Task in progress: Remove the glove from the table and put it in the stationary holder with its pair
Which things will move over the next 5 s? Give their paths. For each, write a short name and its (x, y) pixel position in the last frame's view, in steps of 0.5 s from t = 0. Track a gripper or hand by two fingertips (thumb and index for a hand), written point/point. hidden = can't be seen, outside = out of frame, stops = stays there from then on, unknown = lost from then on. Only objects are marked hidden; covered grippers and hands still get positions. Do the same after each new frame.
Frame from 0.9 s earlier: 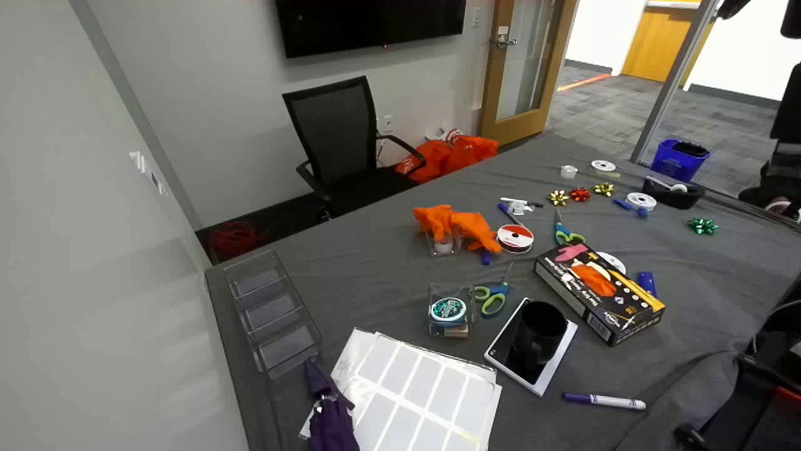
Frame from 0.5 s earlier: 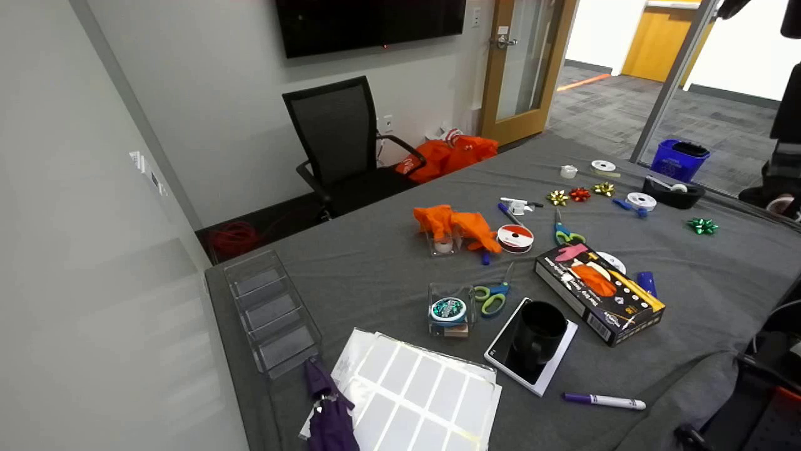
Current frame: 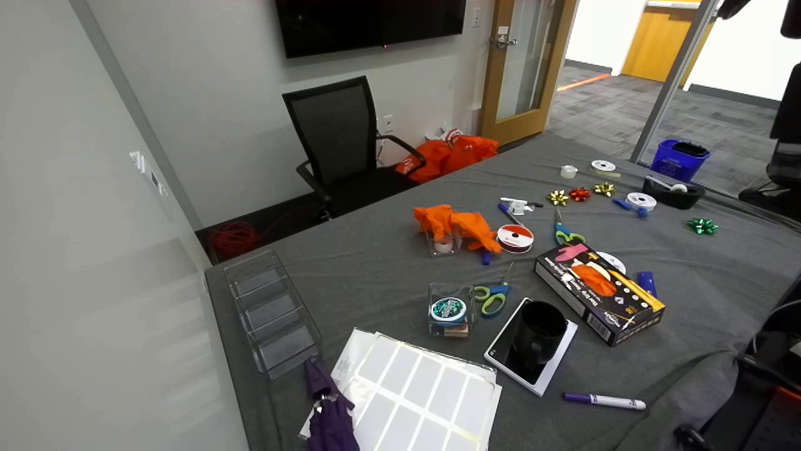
human hand: outside (762, 172)/(762, 185) (746, 168)/(743, 181) (751, 169)/(748, 181) (763, 170)/(762, 181) (768, 166)/(769, 178) (753, 186)/(755, 198) (763, 197)/(764, 209) (775, 167)/(776, 180) (778, 174)/(779, 187) (777, 192)/(779, 205)
gripper: outside/(782, 169) (725, 129)/(694, 153) (635, 114)/(603, 127) (586, 96)/(567, 107) (574, 87)/(562, 102) (555, 85)/(542, 97) (513, 113)/(501, 123) (499, 147)/(496, 162) (496, 155)/(496, 170) (490, 171)/(490, 188) (488, 200)/(491, 218)

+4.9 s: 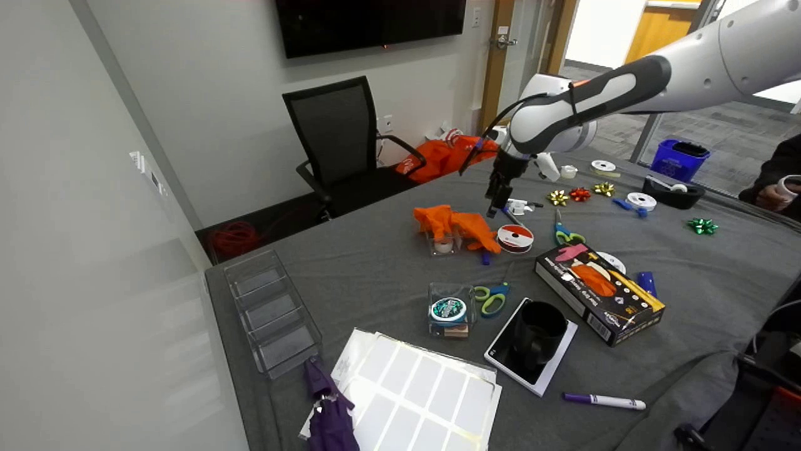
orange glove: (476, 231) (475, 231) (474, 231) (474, 232) (464, 217) (459, 197) (457, 205) (452, 222) stops
human hand: (777, 192)/(778, 204) (778, 197)/(779, 208) (780, 202)/(780, 212) (786, 189)/(786, 201) outside (773, 174)/(775, 188) (760, 189)/(761, 201) (751, 196)/(754, 206) (747, 202)/(750, 210) (753, 193)/(756, 205) (763, 186)/(766, 198)
gripper: (489, 197)/(491, 215) (486, 210)/(491, 228) (479, 213)/(484, 232) (473, 223)/(476, 232) (467, 216)/(467, 217) (467, 187)/(467, 188) (463, 202)/(463, 202) (456, 226)/(456, 227) (454, 225)/(454, 226) (459, 224)/(458, 229) (450, 215)/(446, 230)

